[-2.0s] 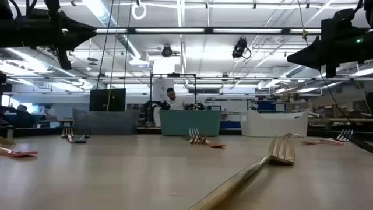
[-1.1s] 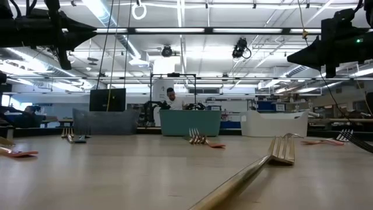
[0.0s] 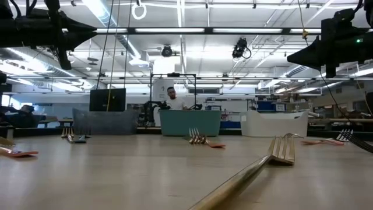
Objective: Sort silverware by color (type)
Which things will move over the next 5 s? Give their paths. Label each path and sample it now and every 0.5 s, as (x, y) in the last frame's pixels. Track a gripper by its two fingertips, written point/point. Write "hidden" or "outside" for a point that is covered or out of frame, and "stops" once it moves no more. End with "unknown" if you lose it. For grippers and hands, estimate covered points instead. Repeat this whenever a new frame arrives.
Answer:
robot's right gripper: (287, 60)/(288, 61) (287, 60)/(288, 61) (287, 60)/(288, 61) (287, 60)/(288, 61) (288, 55)/(288, 56) (287, 52)/(288, 54) (287, 55)/(288, 59) (286, 64)/(289, 70) (287, 63)/(290, 69) (288, 64)/(291, 70) (292, 60)/(297, 66)

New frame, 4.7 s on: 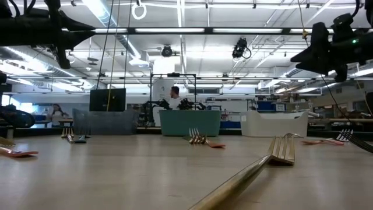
robot's left gripper: (96, 32)/(96, 28) (95, 33)/(95, 23) (91, 13)/(93, 5) outside (104, 19)/(108, 15) (106, 26)/(110, 23) (100, 33)/(103, 31) (97, 49)/(99, 49) stops
robot's right gripper: (291, 61)/(297, 67) (294, 61)/(300, 67) (303, 26)/(308, 33) (289, 10)/(296, 11) (274, 19)/(282, 20) (241, 61)/(249, 64) (238, 83)/(245, 85) (266, 87)/(275, 88) (279, 97)/(289, 97) (284, 104)/(294, 104) (303, 109)/(312, 107)

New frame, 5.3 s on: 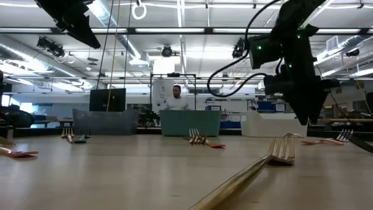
fork with pink handle: (315, 139) (315, 139) (315, 139) (284, 117) (257, 84) (268, 100) hidden hidden hidden hidden hidden
robot's left gripper: (98, 48)/(101, 48) (98, 48)/(101, 48) (98, 48)/(101, 48) (98, 48)/(101, 48) (101, 45)/(106, 43) (110, 38)/(115, 34) (116, 44)/(121, 41) (111, 75)/(119, 71) (95, 104)/(106, 102) (83, 124)/(96, 125) (78, 138)/(91, 139)
robot's right gripper: (305, 126)/(314, 124) (299, 142)/(310, 141) (300, 143)/(301, 143) (275, 124)/(276, 124) (245, 72)/(245, 72) (261, 104)/(262, 103) (265, 103)/(266, 100) (263, 79)/(265, 77) (261, 78)/(264, 76) (259, 78)/(261, 77) (258, 78)/(259, 77)

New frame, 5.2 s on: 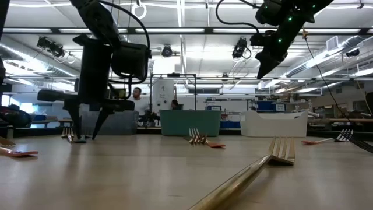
dark fork with teal handle: (83, 138) (91, 136) (112, 118) (128, 79) (122, 86) (116, 94) hidden hidden hidden hidden hidden
robot's left gripper: (80, 142)/(93, 143) (89, 142)/(89, 142) (113, 124)/(114, 124) (132, 72)/(132, 72) (117, 84)/(118, 84) (110, 90)/(110, 90) (108, 104)/(108, 105) (115, 104)/(116, 105) (129, 84)/(132, 84) (143, 73)/(145, 71) (147, 65)/(150, 62)
robot's right gripper: (258, 79)/(260, 77) (260, 80)/(261, 78) (260, 80)/(261, 78) (251, 74)/(253, 74) (245, 68)/(247, 68) (245, 68)/(247, 68) (245, 68)/(247, 68) (244, 68)/(247, 68) (235, 64)/(237, 65) (238, 57)/(236, 59) (256, 54)/(254, 60)

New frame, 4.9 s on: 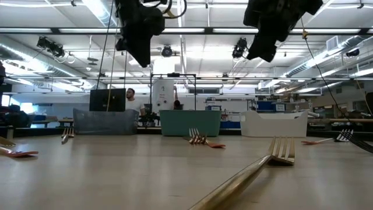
gold fork: (246, 176) (246, 176) (246, 176) (246, 176) (246, 176) (246, 176) (246, 176) (246, 176) (203, 176) (192, 162) (170, 93)
robot's left gripper: (145, 67)/(148, 65) (149, 52)/(151, 48) (162, 30)/(164, 22) (173, 20)/(175, 11) (174, 20)/(175, 11) (174, 20)/(175, 11) (174, 20)/(175, 12) (174, 21)/(175, 12) (174, 21)/(175, 12) (174, 22)/(176, 13) (171, 34)/(173, 27)
robot's right gripper: (251, 52)/(250, 58) (266, 52)/(267, 62) (281, 37)/(283, 51) (275, 81)/(279, 95) (282, 130)/(288, 142) (279, 133)/(285, 144) (279, 134)/(284, 144) (281, 137)/(286, 146) (289, 141)/(289, 142) (279, 105)/(279, 105) (252, 68)/(252, 68)

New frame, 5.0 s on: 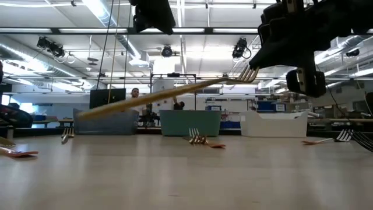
gold fork: (170, 93) (185, 75) (190, 81) (203, 85) (199, 98) hidden hidden hidden hidden hidden hidden
robot's left gripper: (171, 34)/(173, 27) (164, 45)/(165, 40) (167, 55)/(170, 51) (175, 57)/(179, 53) (174, 58)/(178, 55) (174, 58)/(178, 55) (166, 64)/(170, 61) (119, 98)/(126, 97) (93, 111)/(101, 111) (24, 104)/(34, 104) outside
robot's right gripper: (252, 68)/(252, 68) (243, 57)/(243, 57) (230, 67)/(230, 67) (233, 72)/(233, 72) (217, 84)/(217, 84) (210, 89)/(211, 92) (217, 62)/(219, 67) (225, 37)/(227, 41) (225, 43)/(227, 47) (223, 42)/(225, 46) (215, 31)/(216, 37)

